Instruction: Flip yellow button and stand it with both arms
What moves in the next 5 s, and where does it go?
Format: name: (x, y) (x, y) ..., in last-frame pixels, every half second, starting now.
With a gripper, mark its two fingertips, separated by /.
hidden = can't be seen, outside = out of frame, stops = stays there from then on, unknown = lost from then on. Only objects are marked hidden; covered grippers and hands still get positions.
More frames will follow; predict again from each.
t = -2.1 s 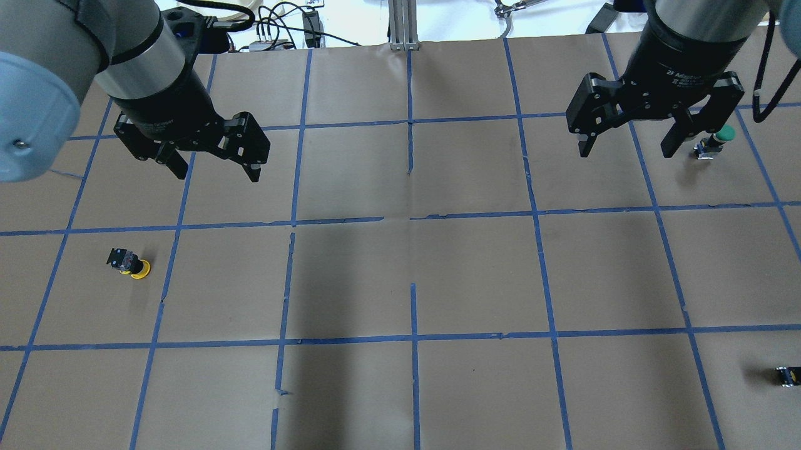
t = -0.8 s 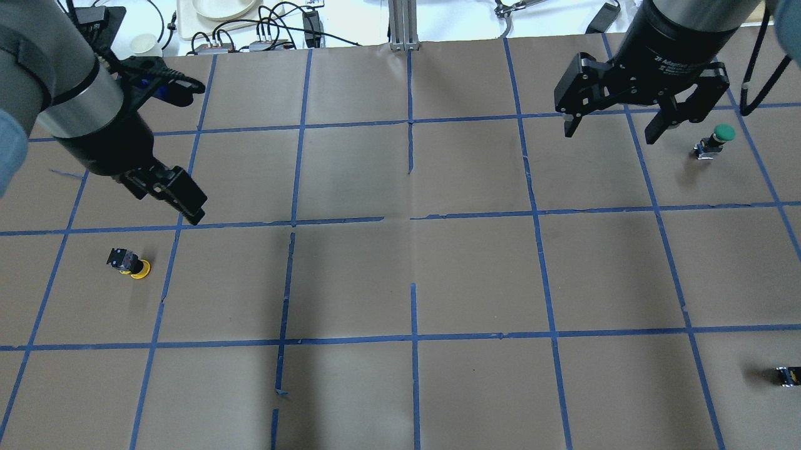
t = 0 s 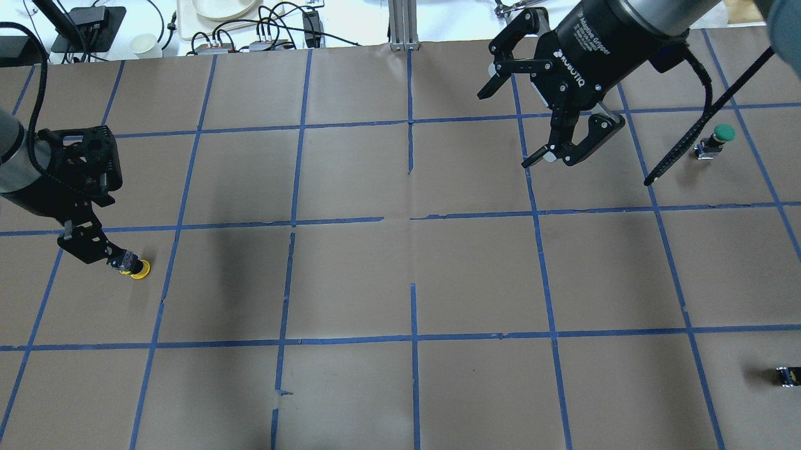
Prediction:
yellow push button: (129, 264) (129, 264) (129, 264) (129, 264) (129, 264) (129, 264) (129, 264) (148, 260) (170, 255) (211, 249) (278, 236)
robot's left gripper: (109, 207)/(118, 253) (126, 210)/(119, 256) (139, 223)/(122, 264) (131, 231)/(111, 271) (131, 232)/(112, 269) (133, 236)/(113, 273) (129, 241)/(111, 278) (126, 251)/(117, 269) (141, 241)/(132, 260) (199, 236)/(193, 255) (273, 225)/(268, 245)
robot's right gripper: (485, 100)/(526, 162) (473, 107)/(507, 171) (474, 113)/(507, 176) (474, 115)/(507, 177) (474, 115)/(507, 177) (475, 114)/(508, 177) (472, 111)/(504, 174) (474, 116)/(505, 179) (476, 122)/(506, 183) (474, 112)/(503, 174) (485, 80)/(506, 147)

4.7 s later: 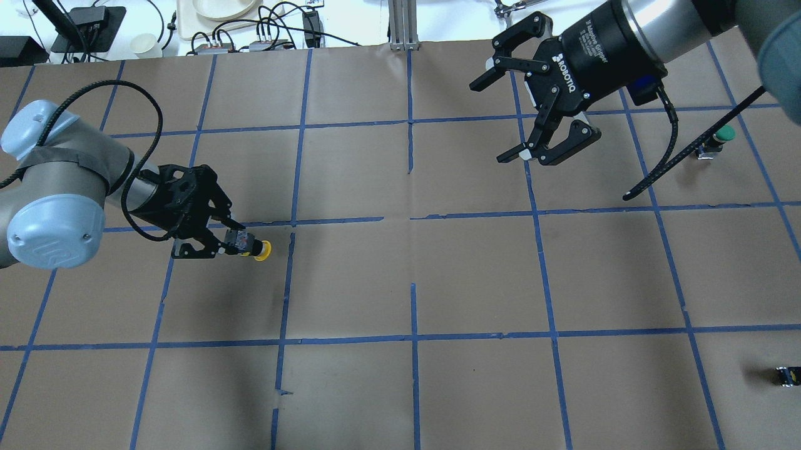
yellow push button: (248, 245) (306, 228) (344, 211) (375, 200) (405, 188) (417, 182) (422, 179) stops
robot's left gripper: (238, 231)/(232, 251) (301, 216)/(297, 238) (333, 195)/(331, 219) (365, 176)/(365, 202) (391, 170)/(391, 199) (402, 169)/(404, 197) (404, 162)/(406, 191) stops
robot's right gripper: (475, 93)/(499, 159) (487, 81)/(507, 147) (470, 117)/(487, 180) (445, 142)/(463, 204) (435, 135)/(449, 197) (431, 143)/(444, 204) (426, 155)/(439, 213) (425, 154)/(437, 210) (426, 158)/(436, 204) (426, 167)/(431, 196) (426, 167)/(431, 195)

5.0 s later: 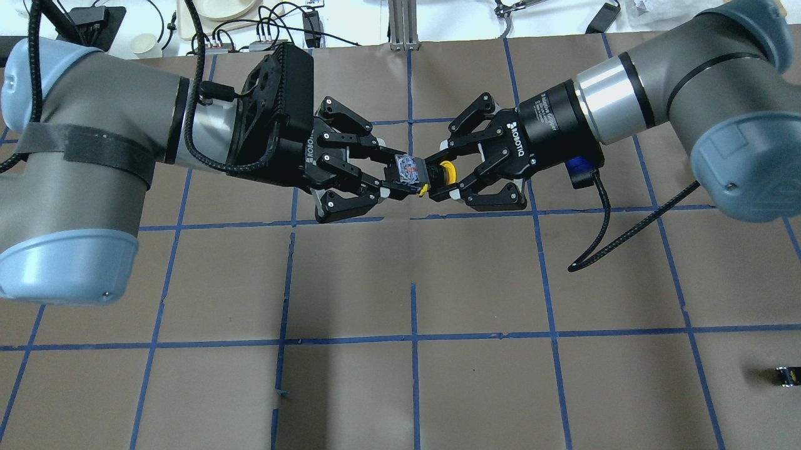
yellow push button: (422, 175) (421, 174) (421, 174) (447, 172) (516, 171) (612, 177) (688, 180) (720, 188) (749, 195) (754, 210) (748, 219)
robot's left gripper: (405, 162)/(408, 191) (405, 163)/(408, 191) (398, 150)/(404, 202) (397, 147)/(404, 200) (388, 136)/(397, 188) (359, 134)/(373, 183) (281, 140)/(311, 181) (195, 139)/(250, 166) (182, 152)/(247, 163) (191, 170)/(255, 174) (189, 152)/(255, 152)
robot's right gripper: (426, 167)/(431, 195) (426, 166)/(432, 195) (427, 166)/(432, 194) (449, 162)/(455, 190) (518, 155)/(531, 181) (611, 178)/(635, 193) (675, 161)/(702, 167) (712, 168)/(740, 172) (738, 176)/(766, 180) (747, 191)/(774, 196) (740, 201)/(766, 208)

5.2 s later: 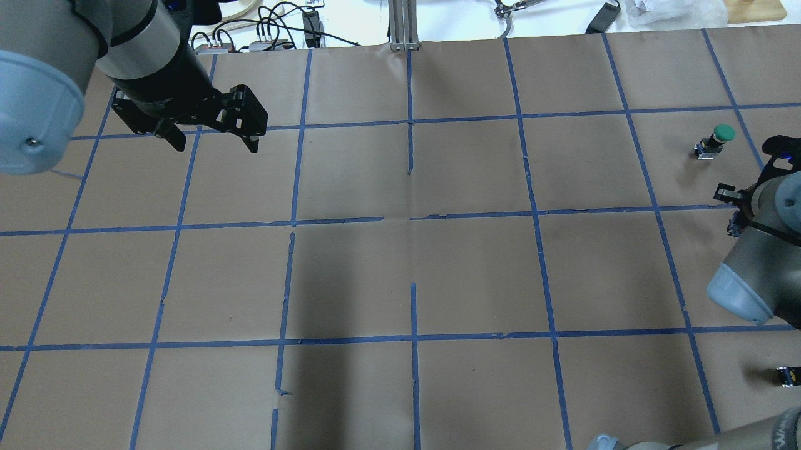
yellow push button: (746, 221) hidden hidden (746, 226) (748, 229) (752, 233) (756, 236) hidden (756, 236) stops
robot's right gripper: (741, 200)/(766, 207) (747, 206)/(772, 213) (755, 209)/(780, 219) (747, 216)/(771, 225) (748, 219)/(772, 229) (733, 219)/(783, 240) (736, 220)/(792, 242) (749, 210)/outside (763, 186)/outside (750, 163)/outside (687, 159)/(762, 156)

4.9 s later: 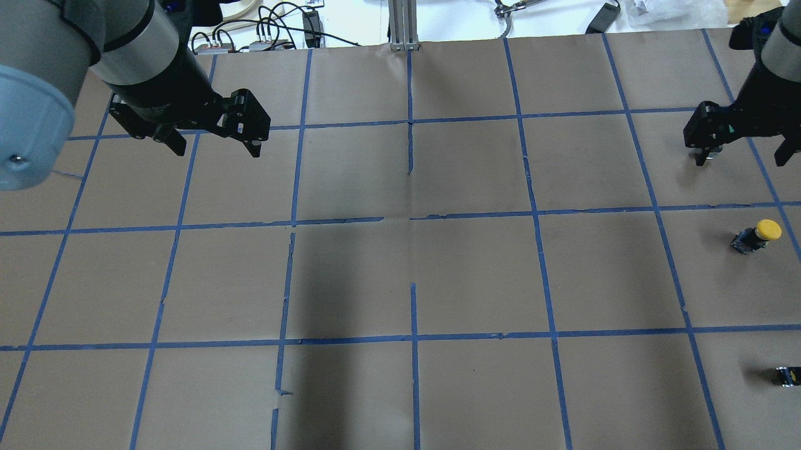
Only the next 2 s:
robot's right gripper: (701, 161)/(774, 161) (616, 163)/(690, 149) (577, 192)/(651, 183) (588, 178)/(658, 185) (599, 181)/(672, 190)

